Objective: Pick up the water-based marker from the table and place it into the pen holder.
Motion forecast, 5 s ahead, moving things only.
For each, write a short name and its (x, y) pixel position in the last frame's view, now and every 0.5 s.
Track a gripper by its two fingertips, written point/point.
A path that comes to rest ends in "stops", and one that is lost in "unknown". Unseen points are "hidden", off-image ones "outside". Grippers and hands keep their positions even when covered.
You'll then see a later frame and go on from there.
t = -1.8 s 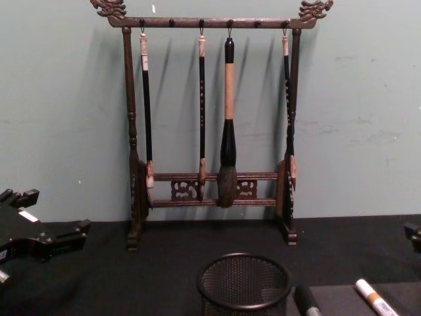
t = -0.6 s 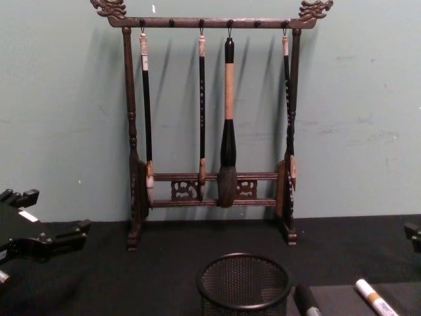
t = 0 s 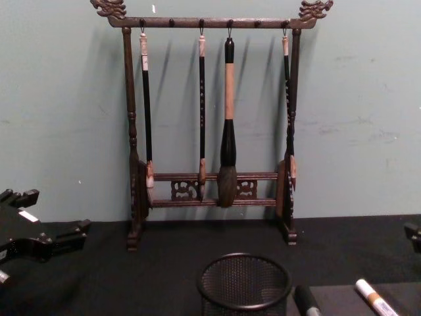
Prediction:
right gripper: (407, 230)/(420, 213) (407, 230)/(420, 213) (392, 241)/(420, 224) (374, 255)/(416, 237) (350, 281)/(395, 260) (347, 302)/(393, 281) (350, 311)/(396, 290) (353, 315)/(399, 294) (355, 315)/(399, 297) (360, 314)/(392, 299) (367, 311)/(385, 302)

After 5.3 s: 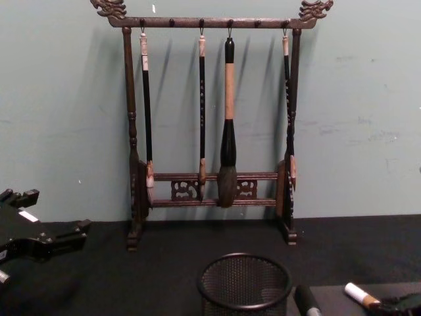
white marker with gold band: (393, 315) (383, 281) (352, 199) (290, 172) (245, 199) (230, 219) (229, 231) (228, 244) (221, 287) stops
right gripper: (371, 309)/(382, 303) (362, 272)/(375, 266) (332, 184)/(346, 175) (272, 153)/(289, 145) (228, 179)/(243, 171) (213, 200)/(227, 192) (211, 212)/(225, 204) (209, 213)/(227, 205) (201, 214)/(234, 203) (205, 209)/(248, 196) (221, 218)/(270, 203)

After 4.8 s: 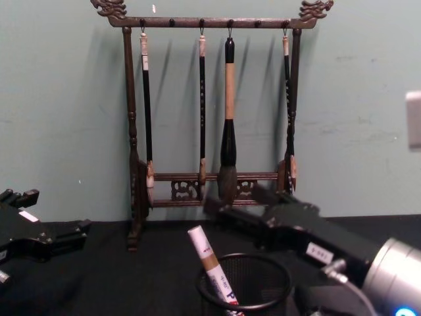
right gripper: (208, 206)/(257, 192) (241, 236)/(290, 220) (274, 267)/(323, 247) (294, 295)/(341, 273) (291, 308)/(337, 286) (290, 315)/(334, 295) (290, 315)/(334, 297) (290, 315)/(334, 299) stops

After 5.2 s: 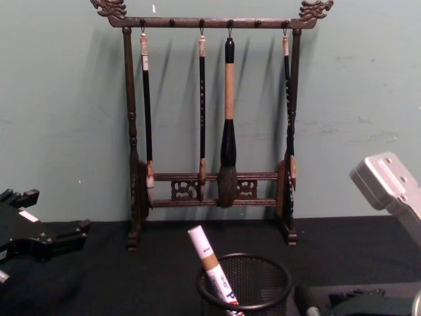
gray marker with black cap: (316, 315) (317, 315) (318, 315) (322, 314) (322, 247) (307, 196) (262, 196) (239, 213) (231, 228) (228, 235) (247, 284)
right gripper: (292, 315)/(332, 300) (303, 315)/(321, 305) (307, 314)/(318, 307) (307, 307)/(318, 299) (302, 236)/(314, 226) (293, 182)/(307, 171) (249, 182)/(263, 172) (224, 198)/(239, 189) (214, 214)/(230, 204) (212, 221)/(228, 211) (206, 220)/(232, 209)

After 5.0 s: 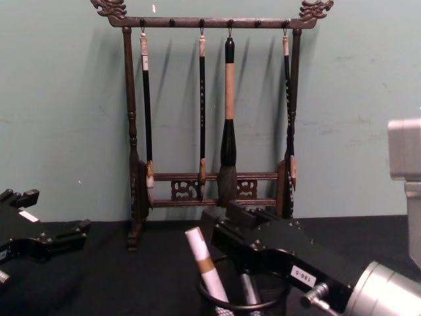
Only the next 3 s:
gray marker with black cap: (247, 284) (241, 286) (236, 288) stops
right gripper: (206, 220)/(232, 209) (212, 206)/(249, 193) (219, 192)/(266, 177) (308, 196)/(357, 181) (333, 204)/(383, 188) (342, 212)/(393, 197) (349, 219)/(401, 203)

